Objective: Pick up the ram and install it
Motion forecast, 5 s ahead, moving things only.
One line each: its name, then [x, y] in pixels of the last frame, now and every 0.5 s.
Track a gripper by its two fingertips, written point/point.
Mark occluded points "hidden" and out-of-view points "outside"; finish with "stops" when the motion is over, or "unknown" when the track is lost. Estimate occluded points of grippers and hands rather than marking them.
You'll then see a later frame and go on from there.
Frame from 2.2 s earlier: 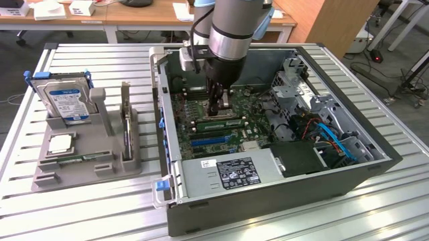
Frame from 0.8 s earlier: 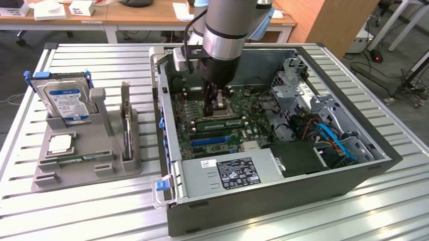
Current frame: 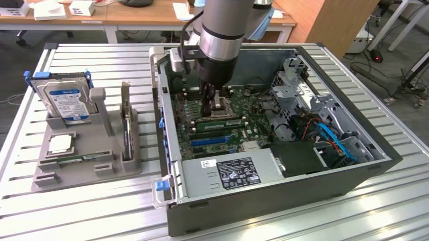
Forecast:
gripper: [205, 115]/[205, 115] [205, 117]/[205, 117] [205, 118]/[205, 118] [204, 120]/[204, 120] [204, 120]/[204, 120] [204, 121]/[204, 121] stops

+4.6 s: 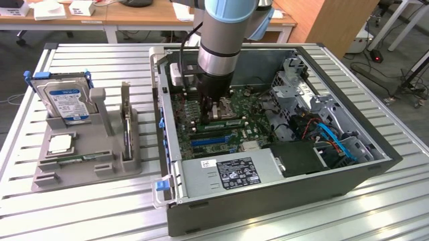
gripper: [204, 124]/[204, 124] [204, 124]/[204, 124] [203, 126]/[203, 126] [204, 122]/[204, 122] [205, 120]/[205, 120] [205, 120]/[205, 120] [205, 120]/[205, 120] [205, 120]/[205, 120] [209, 119]/[209, 119] [215, 119]/[215, 119] [218, 118]/[218, 118]

